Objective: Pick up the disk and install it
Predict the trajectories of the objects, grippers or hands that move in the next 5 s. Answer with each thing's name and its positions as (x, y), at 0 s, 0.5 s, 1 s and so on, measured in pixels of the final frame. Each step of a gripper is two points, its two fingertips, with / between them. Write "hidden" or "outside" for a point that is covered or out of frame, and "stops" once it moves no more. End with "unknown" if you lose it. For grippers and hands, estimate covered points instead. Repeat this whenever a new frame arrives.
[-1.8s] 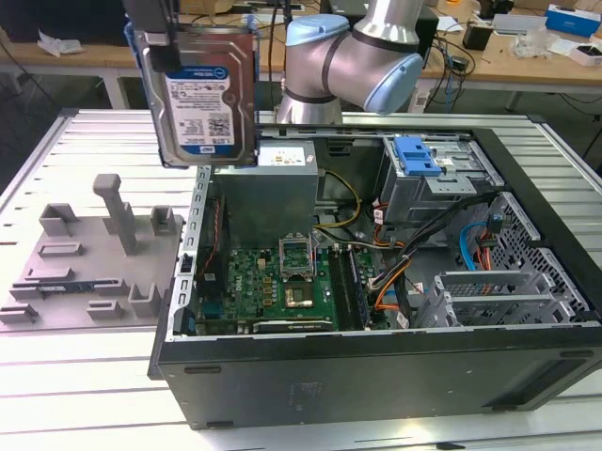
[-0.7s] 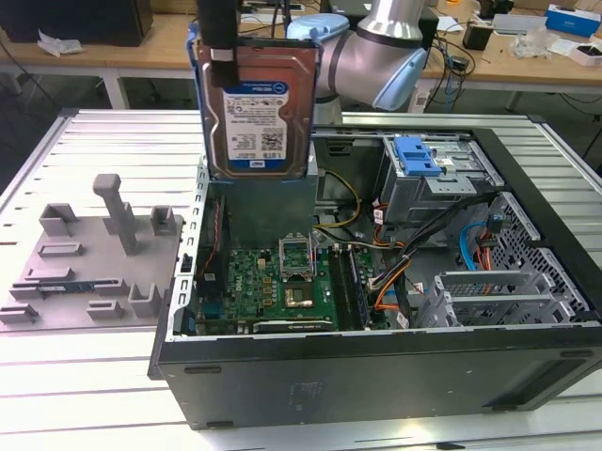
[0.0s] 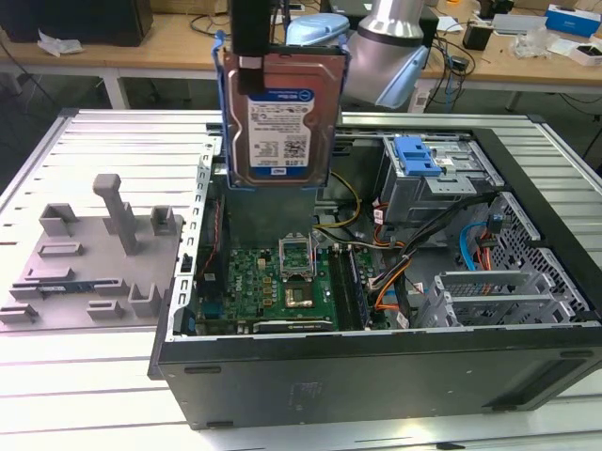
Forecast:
hard disk in blue caddy: (281, 118) (296, 122) (326, 129) (351, 135) (369, 140) (381, 145) (381, 145) (381, 145) (382, 147) (385, 153) (391, 162)
gripper: (250, 76)/(250, 91) (268, 81)/(269, 96) (295, 87)/(298, 103) (323, 93)/(327, 109) (347, 101)/(353, 118) (350, 102)/(356, 119) (350, 102)/(356, 119) (350, 102)/(356, 120) (351, 105)/(357, 122) (353, 110)/(359, 128) (359, 120)/(365, 139)

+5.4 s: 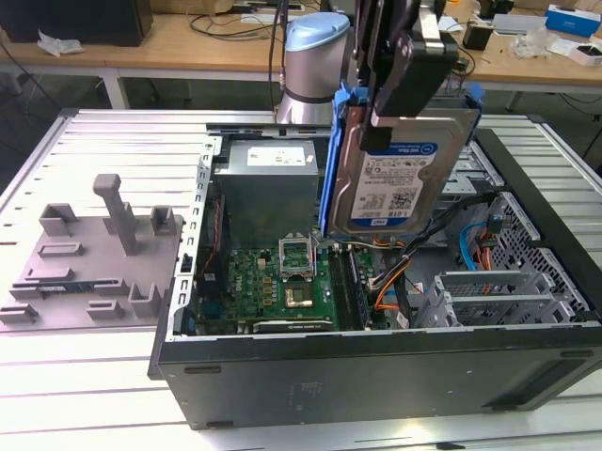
hard disk in blue caddy: (396, 169) (409, 176) (422, 183) (434, 190) (447, 196) (464, 201) (478, 204) (494, 207) (511, 210) (531, 211) (547, 213)
gripper: (365, 127)/(372, 147) (376, 139)/(384, 160) (386, 144)/(395, 166) (400, 151)/(410, 173) (419, 155)/(430, 177) (437, 157)/(449, 179) (452, 161)/(465, 183) (469, 165)/(483, 188) (483, 167)/(498, 190) (504, 168)/(521, 191) (525, 169)/(543, 192)

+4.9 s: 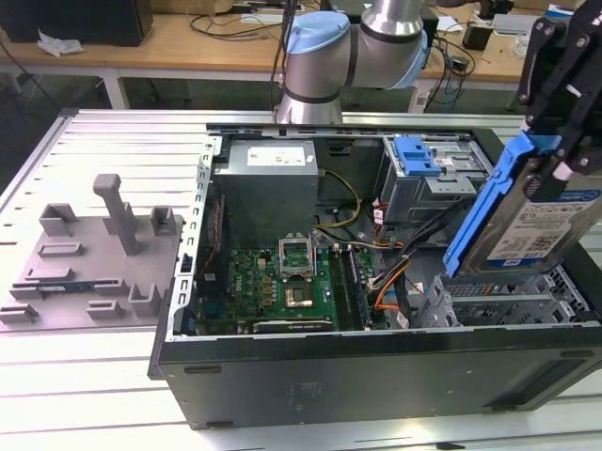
hard disk in blue caddy: (546, 212) (550, 213) (550, 214) (548, 217) (548, 219) (546, 222) (545, 225) (543, 228) (541, 231) (537, 236) (532, 242)
gripper: (524, 169)/(542, 192) (525, 170)/(543, 193) (525, 170)/(542, 193) (524, 174)/(540, 197) (523, 177)/(540, 200) (523, 179)/(540, 202) (522, 182)/(539, 206) (521, 185)/(537, 208) (519, 188)/(535, 211) (517, 192)/(533, 215) (513, 198)/(528, 221)

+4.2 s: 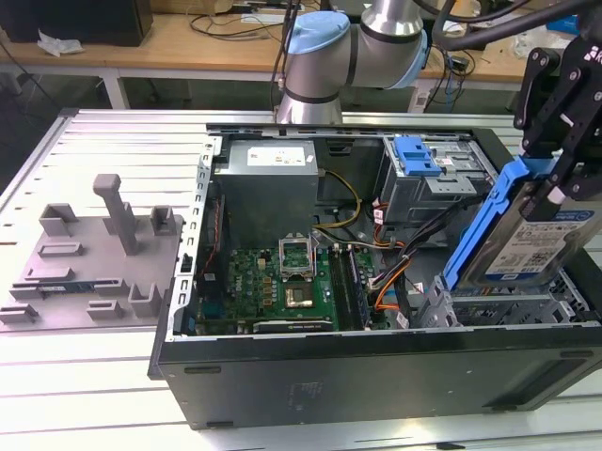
hard disk in blue caddy: (540, 232) (535, 238) (529, 245) (524, 251) (512, 266) (488, 293) (468, 316) stops
gripper: (518, 189)/(535, 213) (515, 194)/(531, 218) (512, 200)/(527, 223) (507, 208)/(522, 231) (501, 218)/(515, 241) (496, 226)/(509, 249) (491, 219)/(514, 258) (491, 219)/(514, 258) (491, 219)/(514, 258) (491, 219)/(514, 258) (487, 211)/(509, 249)

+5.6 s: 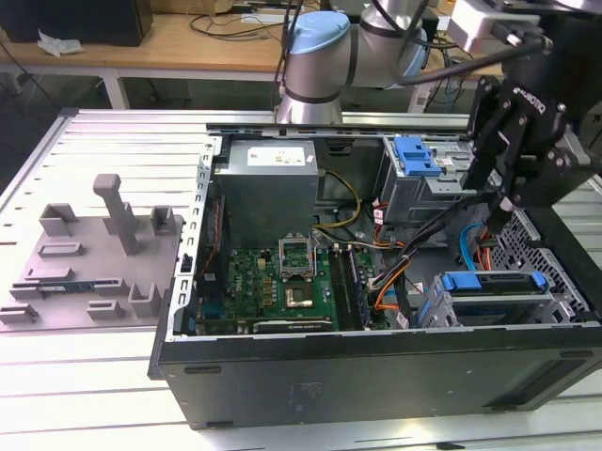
gripper: (472, 188)/(493, 220) (475, 194)/(498, 222) (477, 198)/(498, 226) (473, 199)/(493, 224) (467, 191)/(487, 212) (476, 192)/(497, 211) (498, 196)/(520, 216) (499, 199)/(522, 218) (494, 200)/(519, 221) (497, 204)/(518, 221) (503, 209)/(516, 218)

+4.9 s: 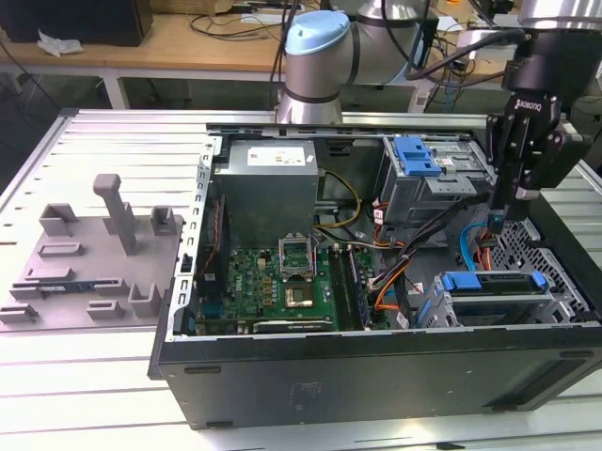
gripper: (501, 208)/(515, 217) (506, 209)/(520, 217) (507, 209)/(520, 217) (497, 203)/(509, 211) (494, 204)/(504, 212) (494, 203)/(504, 209) (496, 205)/(506, 211) (494, 202)/(504, 207) (496, 206)/(506, 210) stops

